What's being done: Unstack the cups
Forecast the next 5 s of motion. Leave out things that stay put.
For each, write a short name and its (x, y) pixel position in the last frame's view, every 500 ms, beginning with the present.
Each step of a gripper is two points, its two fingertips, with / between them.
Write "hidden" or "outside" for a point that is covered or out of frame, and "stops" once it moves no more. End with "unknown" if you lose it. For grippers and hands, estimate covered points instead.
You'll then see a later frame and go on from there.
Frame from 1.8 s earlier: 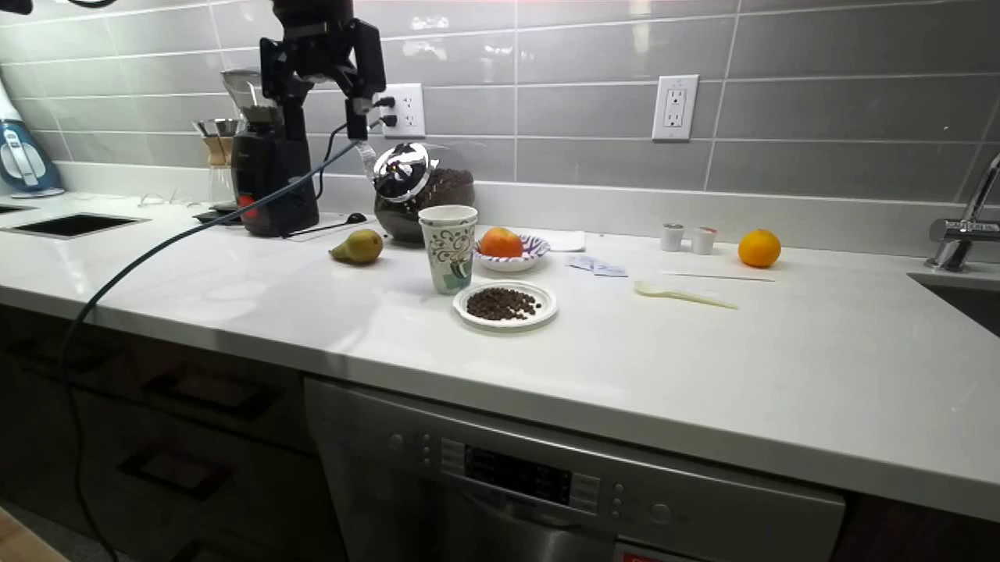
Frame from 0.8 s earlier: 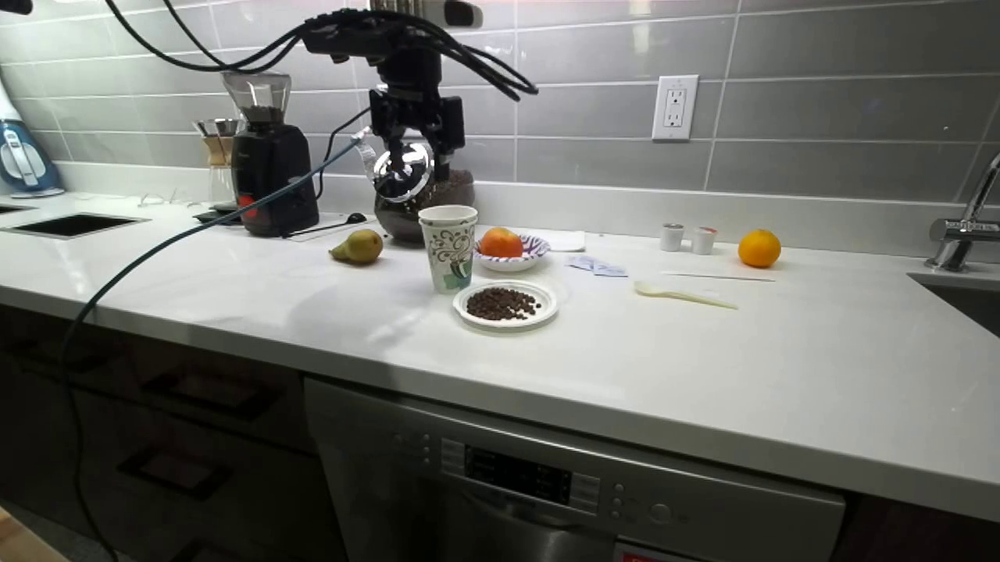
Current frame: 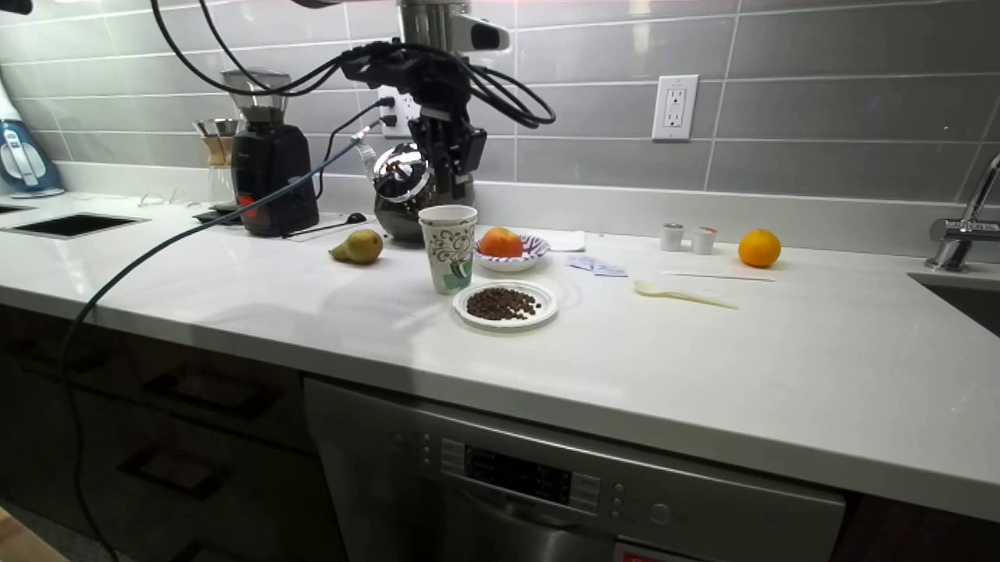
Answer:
large patterned paper cup: (448, 251) (448, 251) (448, 251) (448, 251) (444, 247) (426, 236) (409, 228) (396, 238) (384, 249) (376, 257) (390, 254)
small patterned paper cup: (448, 245) (448, 245) (448, 245) (448, 245) (442, 240) (425, 228) (408, 218) (395, 230) (383, 241) (376, 249) (390, 247)
gripper: (459, 198)/(444, 193) (469, 202)/(457, 198) (472, 215)/(457, 210) (470, 223)/(459, 219) (466, 221)/(464, 220) (459, 183)/(458, 183) (410, 179)/(409, 180) (397, 231)/(396, 232) (407, 237)/(406, 238) (390, 205)/(389, 205) (427, 191)/(426, 190)

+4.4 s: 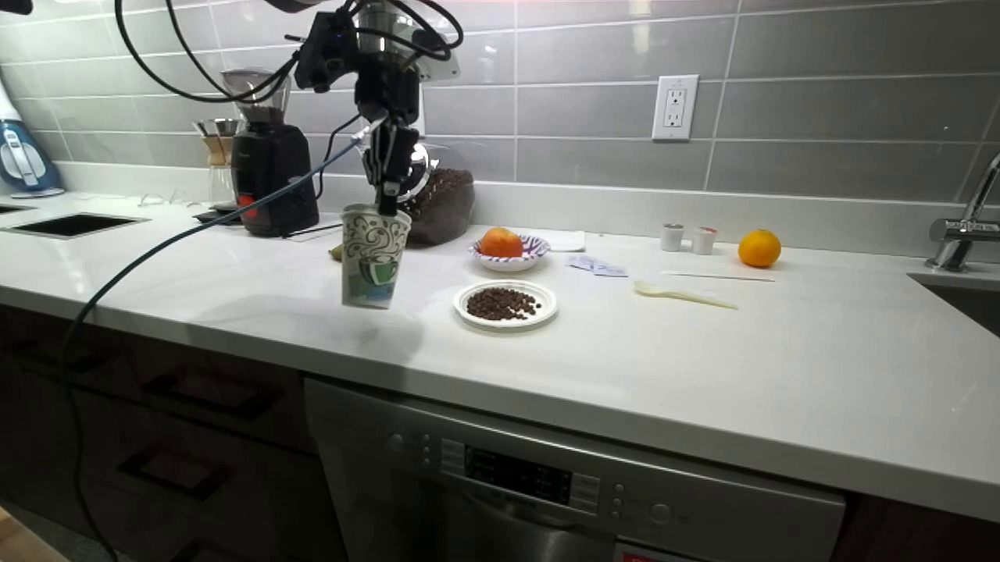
large patterned paper cup: (373, 258) (387, 255) (401, 252) (407, 251) (407, 251) (408, 251) (408, 251) (405, 251) (399, 245) (396, 236) (398, 257)
small patterned paper cup: (373, 250) (387, 248) (401, 246) (407, 245) (407, 245) (408, 245) (408, 245) (405, 245) (398, 239) (394, 229) (397, 249)
gripper: (390, 214)/(389, 214) (421, 187)/(420, 187) (428, 209)/(427, 208) (437, 209)/(416, 200) (441, 208)/(409, 196) (433, 216)/(414, 208) (428, 221)/(417, 217) (422, 220)/(421, 220) (418, 214)/(417, 214) (401, 180)/(399, 180) (417, 220)/(416, 220)

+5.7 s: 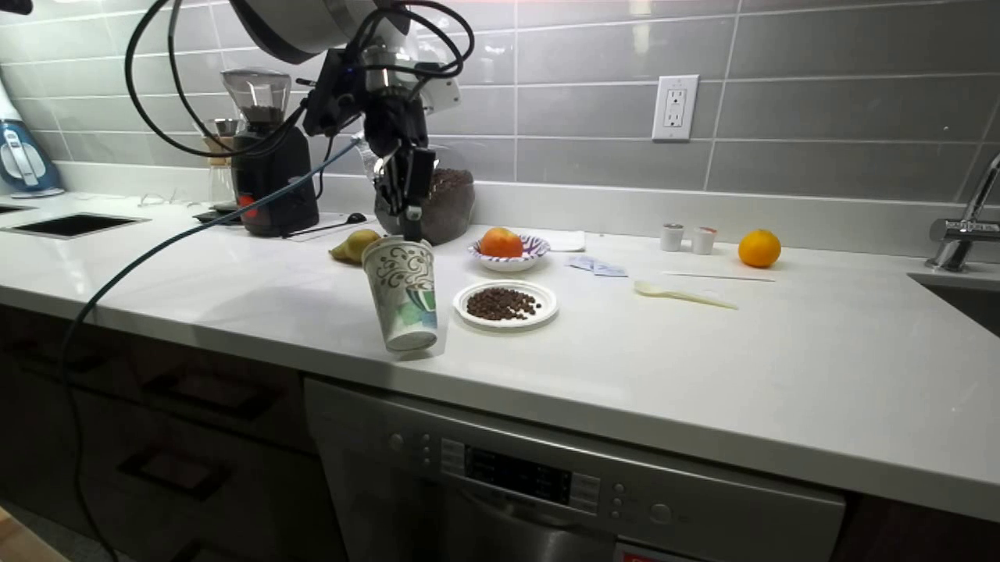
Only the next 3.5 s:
large patterned paper cup: (403, 295) (399, 294) (398, 297) (397, 298) (383, 300) (356, 306) (321, 358) (295, 501)
small patterned paper cup: (402, 286) (397, 284) (394, 270) (387, 240) (396, 202) (408, 210) (418, 240) (419, 248)
gripper: (415, 240)/(414, 240) (409, 244)/(408, 244) (403, 230)/(402, 230) (397, 202)/(396, 202) (406, 155)/(406, 154) (425, 179)/(424, 178) (436, 216)/(435, 215) (443, 220)/(431, 212)

